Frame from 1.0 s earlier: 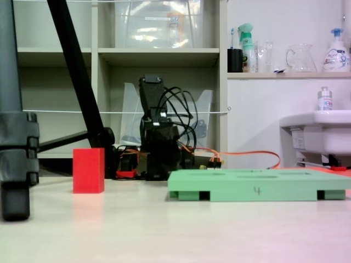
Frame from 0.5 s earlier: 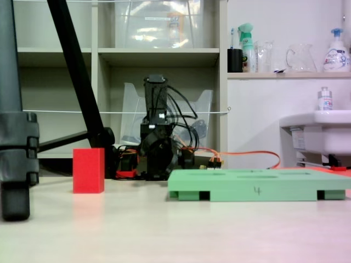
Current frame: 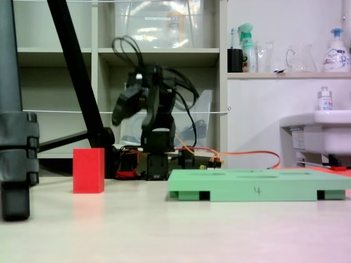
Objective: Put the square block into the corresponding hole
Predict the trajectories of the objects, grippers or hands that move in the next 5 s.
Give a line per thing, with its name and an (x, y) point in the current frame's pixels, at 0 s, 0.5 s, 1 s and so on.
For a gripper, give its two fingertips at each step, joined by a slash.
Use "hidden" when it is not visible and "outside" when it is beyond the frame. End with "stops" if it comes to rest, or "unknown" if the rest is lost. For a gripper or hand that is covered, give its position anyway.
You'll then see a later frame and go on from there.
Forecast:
red square block: (88, 170) (88, 170) (88, 170) (88, 170) (88, 170) (90, 169) (127, 125) (240, 112) (282, 137) (292, 149) (296, 152)
black robot gripper: (115, 124)/(145, 130) (84, 122)/(111, 125) (56, 134)/(95, 144) (66, 132)/(111, 143) (64, 163)/(109, 173) (76, 169)/(110, 172) (112, 121)/(145, 128) (223, 118)/(256, 112) (264, 145)/(298, 137) (273, 158)/(307, 150) (277, 162)/(311, 154)

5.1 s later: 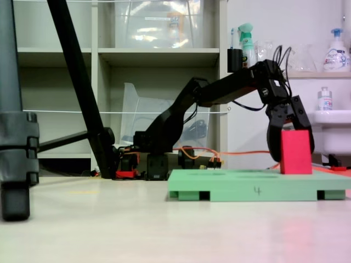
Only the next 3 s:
red square block: (296, 152) (296, 162) (296, 164) (295, 166) stops
black robot gripper: (277, 162)/(312, 154) (278, 171)/(312, 163) (235, 167)/(260, 161) (193, 162)/(208, 159) (150, 158)/(156, 158) (150, 170)/(154, 170) (149, 182)/(153, 182)

